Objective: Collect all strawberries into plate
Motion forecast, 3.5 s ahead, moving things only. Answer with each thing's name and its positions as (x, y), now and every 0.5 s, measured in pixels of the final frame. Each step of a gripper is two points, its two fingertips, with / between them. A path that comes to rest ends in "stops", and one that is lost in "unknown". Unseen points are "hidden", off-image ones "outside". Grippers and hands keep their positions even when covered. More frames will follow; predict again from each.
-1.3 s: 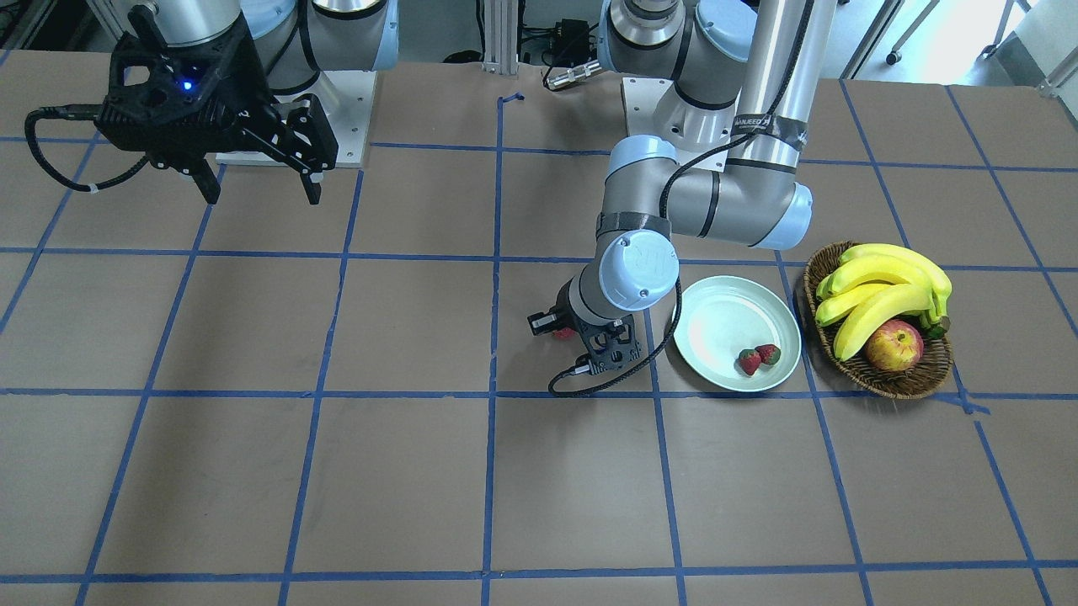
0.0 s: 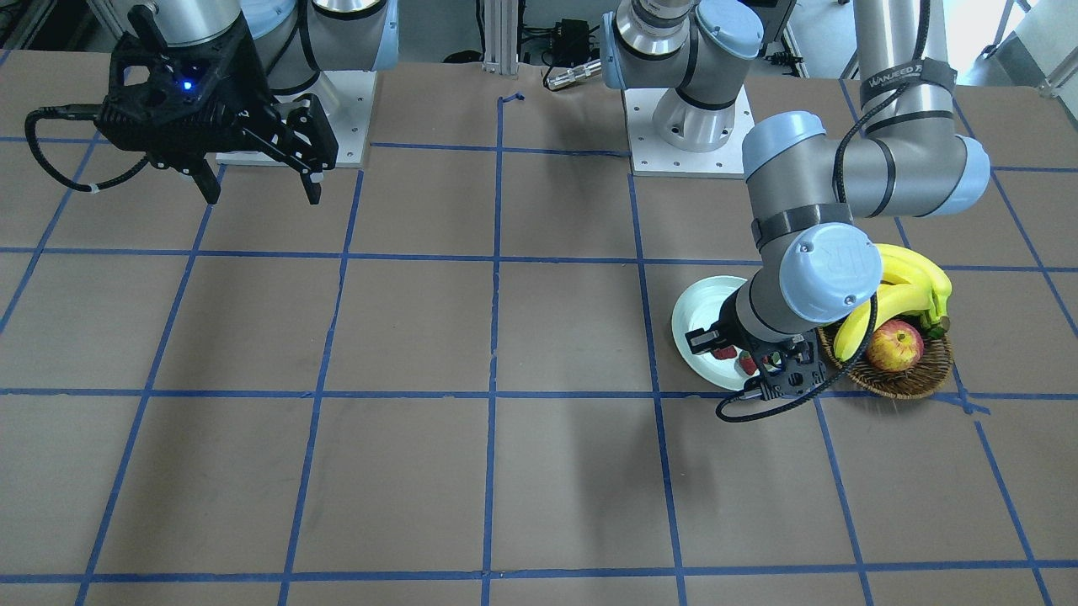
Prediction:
robot's left gripper: (724, 339)/(704, 346) (737, 326)/(717, 333) (775, 332)/(722, 353) (808, 331)/(742, 349) (864, 259)/(782, 269) (862, 237)/(778, 245) (826, 235)/(742, 238) (787, 238)/(705, 236)

